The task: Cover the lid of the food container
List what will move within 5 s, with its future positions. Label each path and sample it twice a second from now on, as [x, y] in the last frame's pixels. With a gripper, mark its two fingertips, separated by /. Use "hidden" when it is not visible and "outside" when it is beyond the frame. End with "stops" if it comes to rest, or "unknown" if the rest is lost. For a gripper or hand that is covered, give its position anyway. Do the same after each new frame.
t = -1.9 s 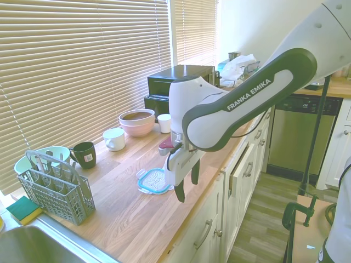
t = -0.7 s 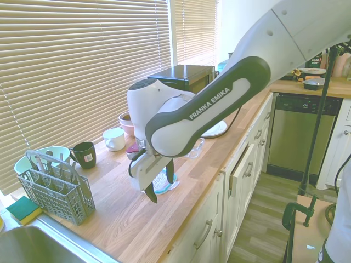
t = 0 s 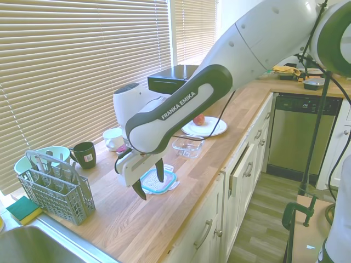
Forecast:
robot gripper with black fingers: [145, 200]/[162, 182] [145, 200]/[161, 182] [145, 200]/[161, 180] [147, 198]/[162, 178] [146, 197]/[160, 176] [147, 196]/[159, 177] [149, 195]/[158, 182] [152, 193]/[156, 187] [153, 191]/[156, 188] [152, 191]/[155, 188] [149, 188]/[153, 185]

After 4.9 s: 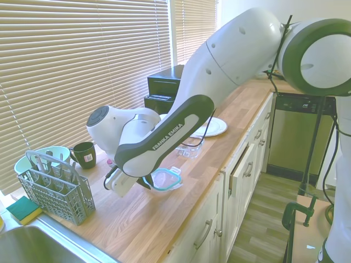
clear lid with blue rim: [162, 179] [158, 178] [155, 177] [152, 178] [150, 176] [153, 171] [157, 168] [168, 156] [178, 144] [185, 141] [191, 138]
robot gripper with black fingers: [150, 190]/[154, 187] [147, 183]/[150, 181] [146, 176]/[149, 174] [148, 168]/[152, 166] [148, 163]/[152, 161] [152, 157]/[156, 155] [156, 154]/[160, 152] [167, 142]/[170, 140] [178, 129]/[181, 128] [185, 126]/[188, 125] [193, 124]/[195, 122]

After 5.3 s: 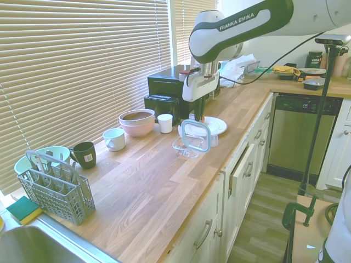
clear lid with blue rim: [196, 136] [201, 131] [199, 132] [191, 132] [190, 132] [190, 132] [188, 133] stops
robot gripper with black fingers: [197, 122]/[200, 120] [203, 117]/[206, 116] [201, 118]/[203, 117] [193, 118]/[195, 116] [191, 118]/[194, 116] [191, 118]/[194, 116] [189, 119]/[192, 117] [186, 119]/[189, 118] [185, 121]/[188, 120] [187, 121]/[190, 119] [189, 118]/[191, 117]

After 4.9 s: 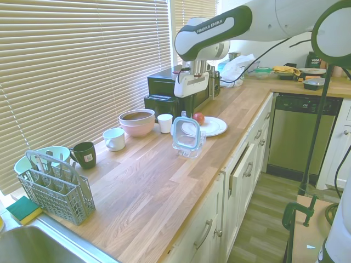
clear lid with blue rim: [186, 133] [185, 135] [185, 134] [186, 134] [188, 134] [190, 136] [191, 137] [190, 140] [190, 140] [188, 141] [186, 142]
robot gripper with black fingers: [189, 118]/[191, 117] [189, 120]/[191, 119] [189, 119]/[191, 118] [191, 119]/[193, 118] [194, 120]/[196, 119] [198, 123]/[200, 122] [200, 126]/[203, 126] [200, 130]/[202, 130] [201, 131]/[203, 131] [199, 133]/[201, 133] [197, 135]/[199, 135]

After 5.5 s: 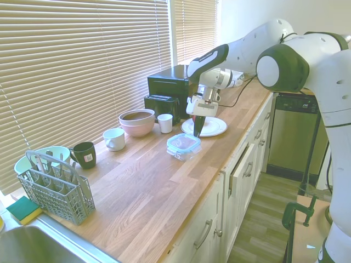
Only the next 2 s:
clear lid with blue rim: [184, 143] [179, 145] [172, 150] stops
clear glass food container: [184, 149] [180, 151] [173, 155] stops
robot gripper with black fingers: [195, 137]/[197, 137] [186, 139]/[193, 139] [174, 145]/[187, 144] [177, 136]/[192, 135] [179, 130]/[194, 129]

